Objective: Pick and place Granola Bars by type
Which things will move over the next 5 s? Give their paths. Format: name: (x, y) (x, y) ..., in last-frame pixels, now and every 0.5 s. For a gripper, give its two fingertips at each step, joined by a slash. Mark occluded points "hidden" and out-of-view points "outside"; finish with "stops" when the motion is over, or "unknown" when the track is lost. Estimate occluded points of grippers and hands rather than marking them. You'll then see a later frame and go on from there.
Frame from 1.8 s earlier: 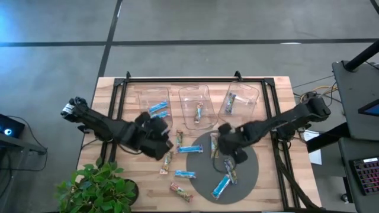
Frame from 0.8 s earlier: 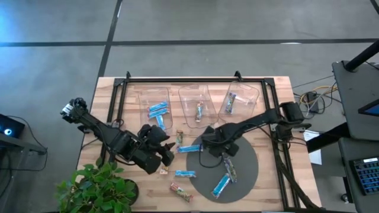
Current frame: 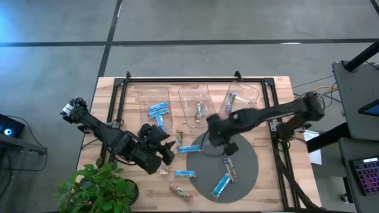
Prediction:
green and red granola bar: hidden (200, 96) (204, 114) stops
blue and green granola bar: (199, 111) (199, 111) (188, 112) stops
green and red granola bar: (166, 163) (166, 163) (166, 163) (166, 163) hidden hidden hidden hidden hidden (186, 134) (196, 108)
robot's left gripper: (170, 136)/(175, 141) (172, 134)/(177, 139) (172, 137)/(177, 142) (164, 158)/(169, 160) (164, 167)/(170, 169) (156, 161)/(162, 164) (157, 160)/(162, 163) (159, 163)/(163, 167) (164, 162)/(167, 164) (184, 135)/(186, 136) (193, 105)/(195, 105)
robot's right gripper: (213, 140)/(212, 137) (197, 97)/(200, 95) (202, 97)/(206, 89) (222, 106)/(228, 97) (221, 108)/(226, 100) (221, 108)/(226, 100) (221, 109)/(226, 100) (221, 109)/(226, 100) (221, 109)/(226, 100) (222, 109)/(226, 100) (232, 104)/(237, 96)

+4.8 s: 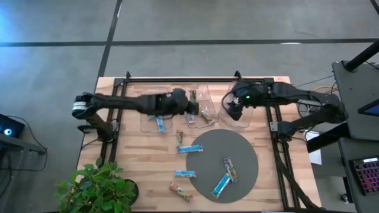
green and red granola bar: (193, 104) (199, 115) (204, 124) stops
purple and blue granola bar: (230, 170) (230, 170) (230, 170) (230, 170) (230, 170) (230, 168) (236, 145) (247, 108) (240, 106) (235, 106) (235, 106)
robot's left gripper: (193, 105)/(195, 106) (197, 107)/(201, 108) (193, 131)/(196, 136) (183, 153)/(186, 160) (182, 155)/(184, 163) (180, 157)/(182, 165) (179, 154)/(181, 162) (179, 149)/(183, 156) (179, 150)/(183, 156) (174, 143)/(178, 149) (179, 147)/(181, 154)
robot's right gripper: (227, 104)/(233, 96) (232, 106)/(238, 98) (232, 126)/(235, 118) (231, 148)/(234, 140) (228, 169)/(233, 163) (227, 168)/(232, 164) (229, 148)/(229, 147) (250, 102)/(252, 103) (235, 99)/(241, 98) (229, 127)/(231, 120) (217, 138)/(218, 130)

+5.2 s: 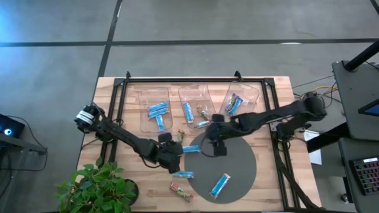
purple and blue granola bar: (189, 149) (189, 149) (189, 149) hidden hidden hidden (243, 99) (246, 97) (247, 105) hidden hidden
robot's left gripper: (179, 148)/(180, 156) (167, 158)/(170, 165) (161, 161)/(164, 168) (159, 158)/(163, 165) (160, 157)/(163, 164) (160, 157)/(164, 163) (163, 150)/(167, 156) (163, 152)/(168, 158) (165, 154)/(170, 160) (169, 148)/(174, 153) (175, 141)/(181, 144)
robot's right gripper: (209, 142)/(208, 134) (195, 154)/(193, 146) (188, 154)/(187, 147) (186, 148)/(186, 140) (188, 150)/(188, 144) (190, 133)/(190, 132) (237, 95)/(238, 94) (245, 100)/(246, 100) (240, 94)/(250, 92) (231, 110)/(238, 101) (235, 112)/(243, 104)

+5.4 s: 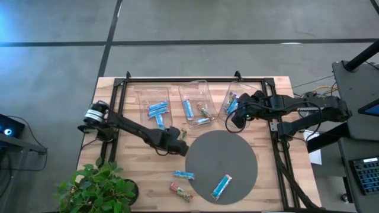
green and red granola bar: (180, 140) (183, 140) (192, 114) (197, 105) (197, 113) stops
blue granola bar: (221, 187) (221, 187) (221, 187) (221, 187) (221, 187) (221, 187) (221, 187) hidden hidden (209, 155) (207, 128)
robot's left gripper: (175, 143)/(180, 146) (177, 143)/(180, 145) (188, 134)/(190, 135) (197, 103)/(200, 103) (196, 109)/(200, 113) (180, 140)/(184, 145) (177, 147)/(180, 153) (174, 155)/(176, 162) (170, 154)/(173, 161) (170, 154)/(172, 161) (172, 150)/(175, 156)
robot's right gripper: (235, 111)/(243, 103) (235, 111)/(243, 103) (235, 111)/(242, 103) (234, 110)/(241, 102) (234, 118)/(238, 109) (239, 156)/(235, 146) (235, 179)/(228, 169) (226, 191)/(218, 179) (224, 188)/(220, 180) (216, 169)/(216, 164) (201, 124)/(204, 124)

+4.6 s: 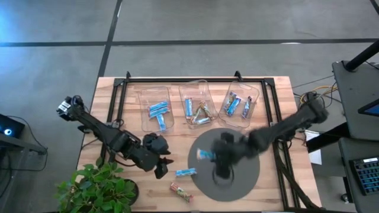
blue granola bar: (209, 155) (206, 121) (203, 109) stops
blue granola bar: (186, 172) (186, 172) (186, 172) (186, 172) (186, 172) (186, 172) (186, 172) (186, 172) (175, 153) (163, 128) (155, 115)
robot's left gripper: (170, 154)/(173, 161) (172, 148)/(175, 154) (170, 134)/(174, 139) (166, 146)/(170, 151) (160, 160)/(161, 167) (155, 166)/(157, 174) (156, 160)/(158, 168) (157, 155)/(159, 163) (157, 154)/(159, 161) (154, 150)/(157, 158) (153, 146)/(156, 154)
robot's right gripper: (212, 161)/(212, 156) (202, 115)/(205, 116) (198, 103)/(203, 101) (218, 139)/(218, 131) (204, 162)/(203, 153) (192, 174)/(192, 165) (188, 177)/(187, 168) (186, 178)/(186, 169) (181, 168)/(182, 166) (163, 135)/(163, 134) (155, 116)/(158, 114)

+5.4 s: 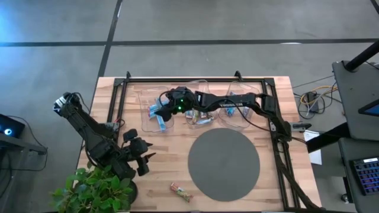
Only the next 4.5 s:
blue granola bar: (155, 114) (153, 117) (151, 120) stops
robot's left gripper: (153, 146)/(155, 153) (153, 145)/(155, 153) (153, 145)/(155, 153) (153, 144)/(156, 151) (162, 150)/(162, 159) (172, 160)/(171, 168) (179, 182)/(176, 190) (179, 189)/(176, 196) (180, 188)/(177, 195) (180, 186)/(177, 193)
robot's right gripper: (155, 112)/(161, 108) (156, 119)/(159, 108) (156, 111)/(163, 100) (192, 151)/(192, 137) (183, 165)/(187, 152) (190, 160)/(194, 146) (215, 157)/(223, 144) (231, 146)/(241, 136) (229, 151)/(238, 141) (230, 152)/(238, 142)

